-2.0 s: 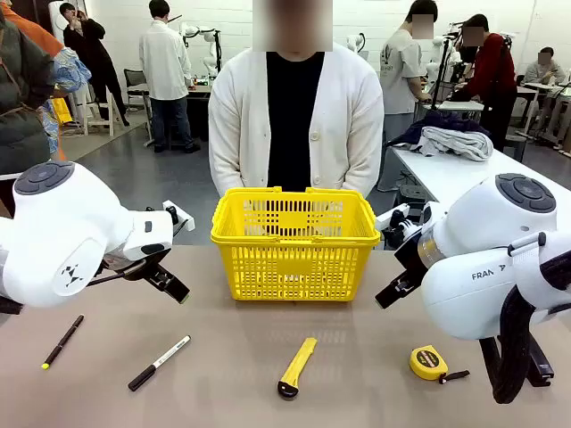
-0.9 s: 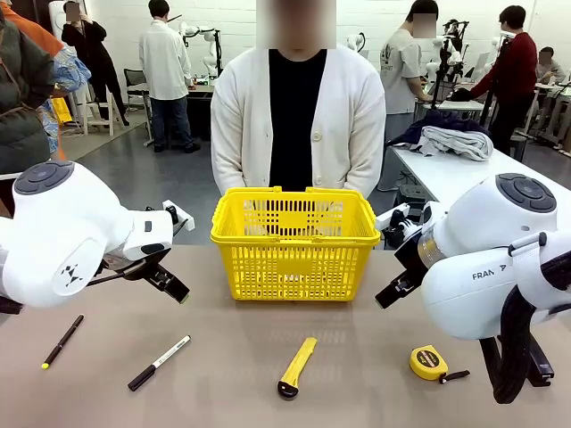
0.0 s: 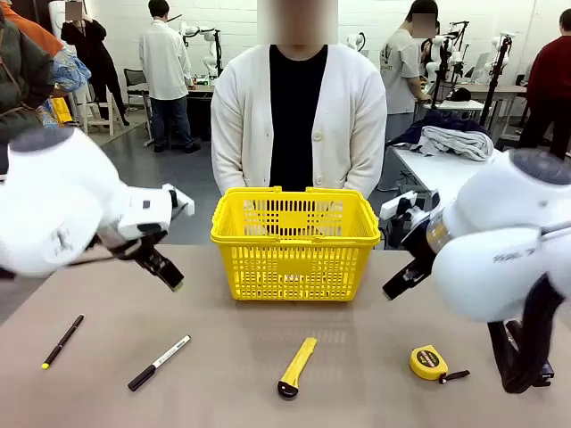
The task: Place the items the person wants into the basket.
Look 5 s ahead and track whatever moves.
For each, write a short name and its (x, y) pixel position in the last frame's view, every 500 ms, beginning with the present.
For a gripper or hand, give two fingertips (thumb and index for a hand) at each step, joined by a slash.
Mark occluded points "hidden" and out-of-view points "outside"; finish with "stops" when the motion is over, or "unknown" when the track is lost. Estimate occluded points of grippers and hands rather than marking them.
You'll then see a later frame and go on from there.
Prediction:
robot's left gripper: (191, 289)/(165, 268) (179, 214)/(151, 192) (178, 192)/(149, 170) (178, 195)/(150, 173) (93, 169)/(86, 158) outside outside outside stops
robot's right gripper: (433, 281)/(400, 301) (479, 198)/(438, 216) (481, 158)/(436, 177) (482, 175)/(443, 192) outside outside outside outside stops

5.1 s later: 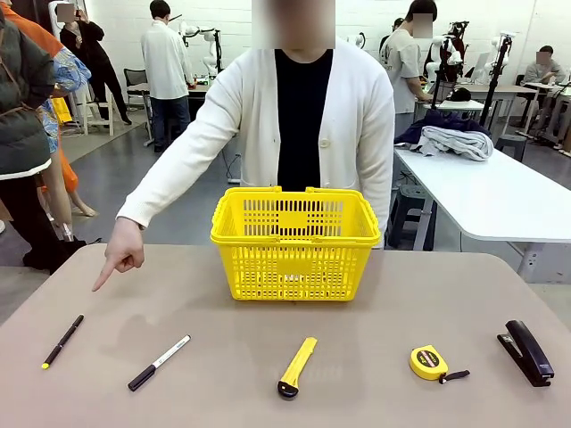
hand on the left: (137, 266)/(93, 291) (134, 270)/(90, 296) (133, 273)/(89, 300) (134, 276)/(89, 302) (134, 276)/(90, 302) (137, 274)/(94, 299) (145, 268)/(106, 291) outside outside outside outside
robot's left gripper: outside (36, 258)/(18, 238) (65, 308)/(39, 290) (77, 321)/(48, 306) (77, 319)/(48, 303) (89, 316)/(60, 300) (103, 330)/(72, 315) (96, 338)/(64, 325) (86, 338)/(78, 335) stops

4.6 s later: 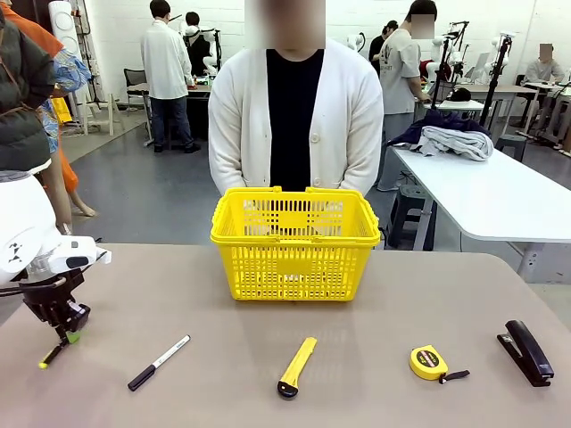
black pen with yellow tip: (64, 342) (63, 342) (41, 285) (26, 220) (25, 212) (45, 202) (144, 184) (227, 178) (259, 190) (267, 212) (269, 218)
robot's left gripper: (85, 336)/(83, 335) (86, 337)/(82, 335) (64, 296)/(60, 294) (47, 214)/(44, 212) (47, 207)/(43, 206) (50, 208)/(46, 206) (182, 184)/(181, 181) (248, 183)/(247, 181) (281, 195)/(280, 193) (287, 218)/(287, 216) (287, 218)/(287, 216)

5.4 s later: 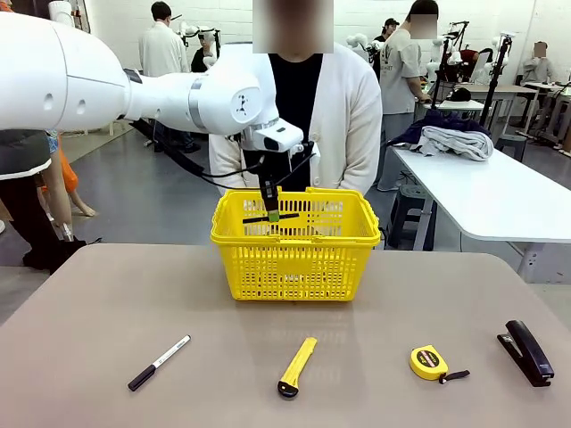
black pen with yellow tip: (269, 218) (278, 243) (280, 259) (279, 277) stops
robot's left gripper: (288, 222)/(288, 220) (296, 250)/(296, 248) (298, 260)/(298, 254) (298, 262)/(299, 245) (297, 263)/(298, 245) (291, 249)/(293, 230) (233, 202)/(233, 180) (155, 212)/(150, 185) (147, 219)/(142, 194) (148, 218)/(143, 193) (103, 177)/(101, 158)

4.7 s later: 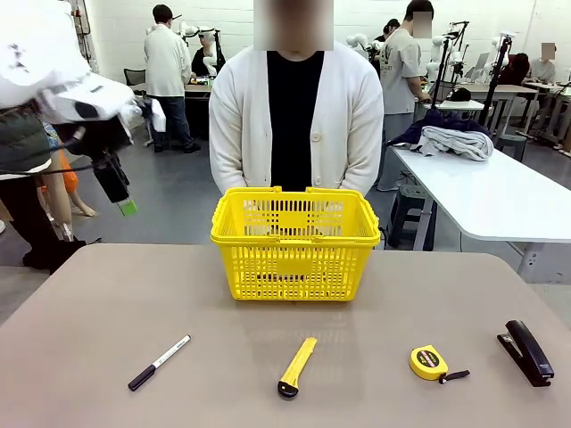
hand on the left: outside outside outside outside outside outside outside (281, 187)/(284, 211) (287, 215)/(287, 248) (294, 244)/(290, 284) (297, 257)/(290, 301)
robot's left gripper: (145, 214)/(139, 189) (53, 162)/(60, 147) outside outside stops

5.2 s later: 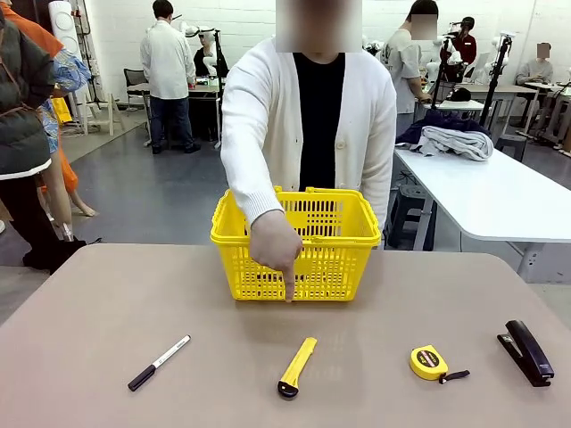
hand on the left: (296, 258)/(289, 302) (297, 259)/(290, 303) (298, 259)/(292, 304) (299, 260)/(292, 304) (298, 260)/(291, 304) (286, 221)/(280, 259) (261, 141)/(257, 168) outside outside outside outside
robot's left gripper: outside (121, 198)/(122, 180) (198, 290)/(180, 257) (203, 287)/(183, 255) (207, 290)/(187, 257) (285, 327)/(244, 299) (309, 358)/(267, 331) (327, 378)/(286, 351) (338, 390)/(298, 362) (332, 390)/(293, 362) (315, 385)/(311, 382)

